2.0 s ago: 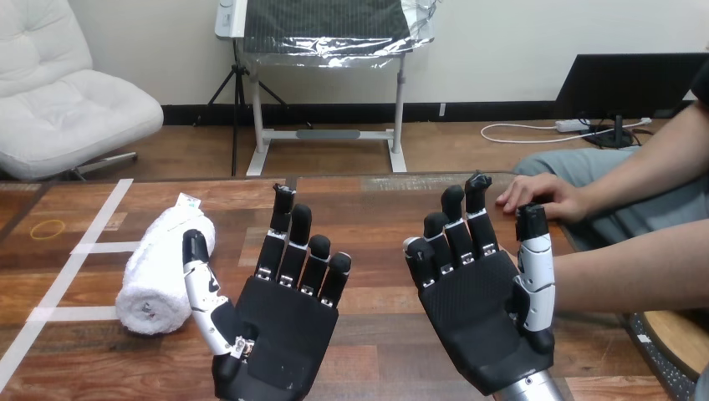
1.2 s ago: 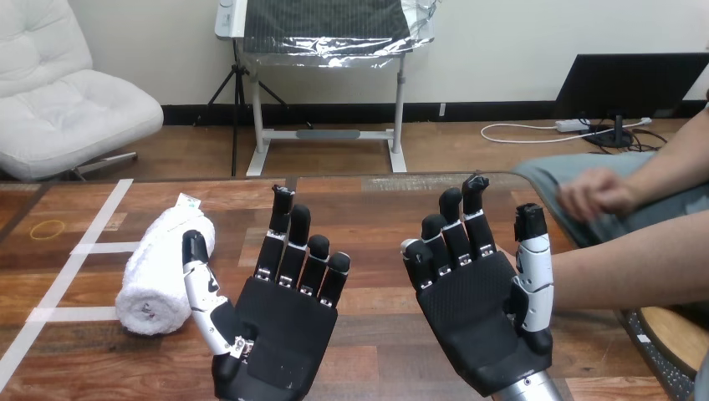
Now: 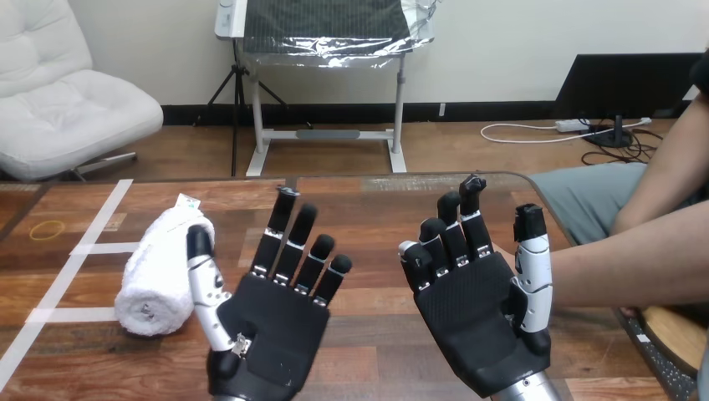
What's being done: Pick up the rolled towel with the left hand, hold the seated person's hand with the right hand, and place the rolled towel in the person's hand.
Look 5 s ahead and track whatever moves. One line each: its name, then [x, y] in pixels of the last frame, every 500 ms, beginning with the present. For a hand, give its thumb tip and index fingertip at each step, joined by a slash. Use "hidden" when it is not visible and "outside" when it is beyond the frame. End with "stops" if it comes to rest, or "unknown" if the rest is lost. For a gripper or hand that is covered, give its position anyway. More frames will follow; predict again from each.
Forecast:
left robot hand: [198, 228]/[288, 189] [251, 224]/[295, 196] [269, 245]/[271, 204] [286, 266]/[247, 212] [287, 280]/[222, 214] [264, 234]/[192, 152] [269, 155]/[175, 52] [261, 162]/[163, 57] [253, 168]/[150, 61] [244, 177]/[138, 84] [241, 186]/[136, 105]
human hand on the left: [441, 229]/[429, 254] [436, 229]/[427, 254] [432, 232]/[424, 255] [427, 234]/[422, 257] [424, 236]/[421, 258] [428, 234]/[423, 257] [435, 229]/[427, 254] stops

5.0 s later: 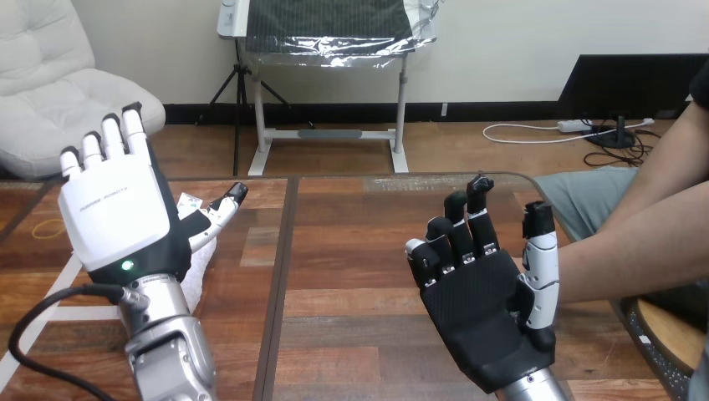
left robot hand: [241, 186]/[136, 105] [240, 186]/[137, 112] [238, 194]/[139, 131] [239, 211]/[143, 158] [239, 231]/[146, 184] [238, 244]/[148, 200] [237, 257]/[151, 215] [236, 265]/[153, 226] [235, 266]/[153, 227] [221, 269]/[149, 232] [209, 273]/[145, 236]
human hand on the left: [440, 229]/[428, 254] [440, 229]/[428, 254] [440, 228]/[428, 252] [440, 227]/[428, 251] [440, 227]/[428, 251] [441, 226]/[428, 251] [442, 224]/[428, 251] [443, 220]/[428, 251] [444, 210]/[428, 249] stops

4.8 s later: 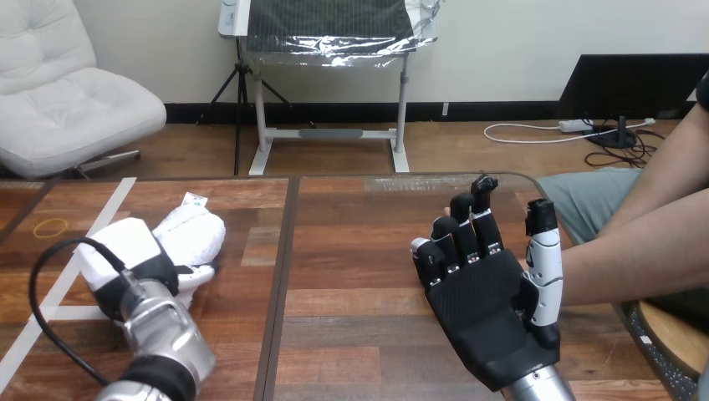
rolled white towel: [168, 269] [165, 270] [165, 269] [166, 269] [185, 269] [206, 265] [236, 263] [272, 268] [296, 272] [302, 267] [315, 251]
left robot hand: [213, 271]/[146, 235] [203, 276]/[144, 237] [201, 278]/[147, 235] [201, 278]/[148, 235] [213, 282]/[167, 233] [235, 270]/[188, 235] [265, 265]/[217, 244] [299, 271]/[250, 253] [322, 275]/[273, 257] [327, 272]/[277, 250] [339, 264]/[286, 230]

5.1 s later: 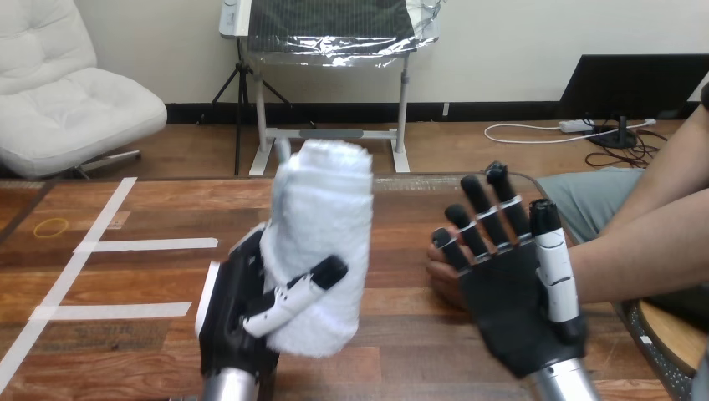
rolled white towel: [318, 247] [332, 226] [337, 223] [340, 224] [343, 226] [346, 227] [345, 226] [344, 226] [343, 226] [340, 226] [336, 225]
left robot hand: [342, 263]/[288, 225] [358, 249]/[297, 201] [363, 248]/[301, 197] [365, 250]/[304, 198] [368, 253]/[307, 199] [371, 254]/[309, 200] [370, 253]/[308, 200] [369, 253]/[307, 200] [367, 253]/[306, 200] [365, 252]/[304, 200] [362, 252]/[300, 199]
right robot hand: [543, 204]/[495, 167] [535, 200]/[511, 152] [525, 223]/[510, 160] [514, 253]/[505, 175] [504, 282]/[500, 189] [512, 301]/[495, 208] [524, 312]/[498, 223] [533, 320]/[504, 230] [542, 328]/[510, 237] [551, 334]/[523, 245] [562, 338]/[541, 254]
human hand on the left: [446, 223]/[429, 251] [443, 219]/[427, 251] [440, 221]/[426, 252] [437, 224]/[425, 252] [434, 227]/[424, 253] stops

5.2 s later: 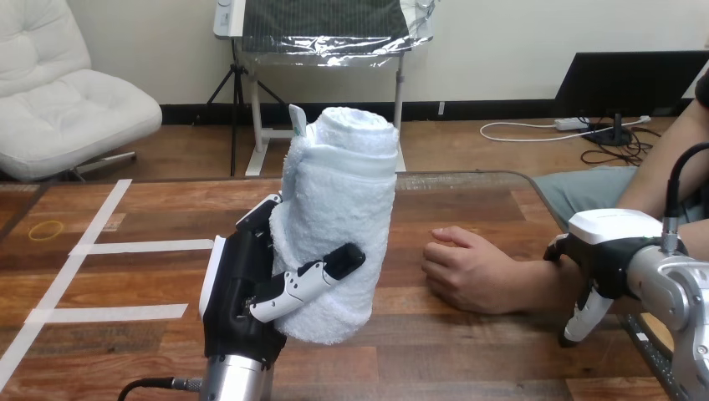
rolled white towel: [335, 225] [332, 225] [331, 225] [330, 223] [327, 221] [323, 221] [322, 221] [322, 220] [327, 223] [338, 239] [346, 244]
left robot hand: [361, 251]/[299, 198] [359, 251]/[297, 198] [358, 251]/[296, 198] [357, 250]/[295, 197] [354, 247]/[292, 196] [351, 246]/[289, 196] [350, 247]/[288, 197] [350, 245]/[288, 196] [353, 247]/[294, 198] [362, 257]/[312, 210] [369, 260]/[324, 216]
right robot hand: [566, 340]/[548, 257] [564, 339]/[549, 259] [563, 338]/[551, 260] [564, 341]/[552, 262] [566, 341]/[553, 262] [565, 337]/[551, 261] [560, 331]/[545, 256] [560, 327]/[547, 253] [559, 320]/[549, 248] [559, 308]/[556, 237] [557, 302]/[557, 230]
human hand on the left: [433, 233]/[424, 253] [435, 232]/[426, 251] [435, 233]/[427, 251] [436, 235]/[428, 254] [437, 236]/[429, 254] [437, 234]/[429, 253] [435, 230]/[428, 251] [441, 222]/[429, 245] [449, 215]/[432, 237] [450, 202]/[427, 217] [444, 195]/[431, 206]

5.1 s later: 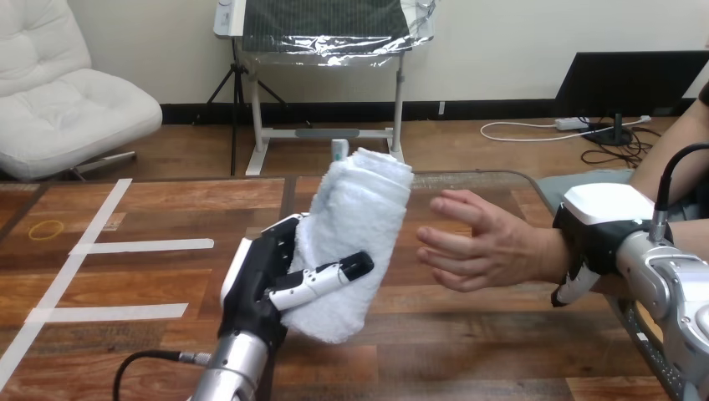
rolled white towel: [348, 245] [364, 235] [381, 217] [399, 199] [413, 185] [419, 186] [426, 184] [429, 183] [430, 182] [433, 184] [435, 185]
left robot hand: [370, 260]/[326, 217] [386, 248]/[341, 207] [402, 231]/[356, 191] [419, 213]/[372, 173] [433, 199]/[386, 160] [440, 198]/[391, 161] [447, 200]/[398, 158] [450, 200]/[401, 157] [452, 200]/[403, 157] [455, 201]/[405, 159] [458, 202]/[408, 160]
right robot hand: [556, 301]/[557, 228] [547, 295]/[552, 218] [537, 287]/[543, 208] [529, 278]/[536, 197] [525, 271]/[532, 188] [528, 272]/[536, 188] [529, 274]/[538, 191] [530, 276]/[538, 192] [531, 278]/[538, 193] [535, 281]/[536, 193] [536, 284]/[533, 193]
human hand on the left: [443, 194]/[432, 204] [437, 188]/[429, 185] [435, 175]/[422, 171] [443, 159]/[420, 149] [452, 146]/[422, 129] [455, 146]/[426, 129] [462, 145]/[435, 130] [466, 145]/[440, 128] [468, 144]/[442, 127] [471, 146]/[445, 128] [474, 147]/[450, 128]

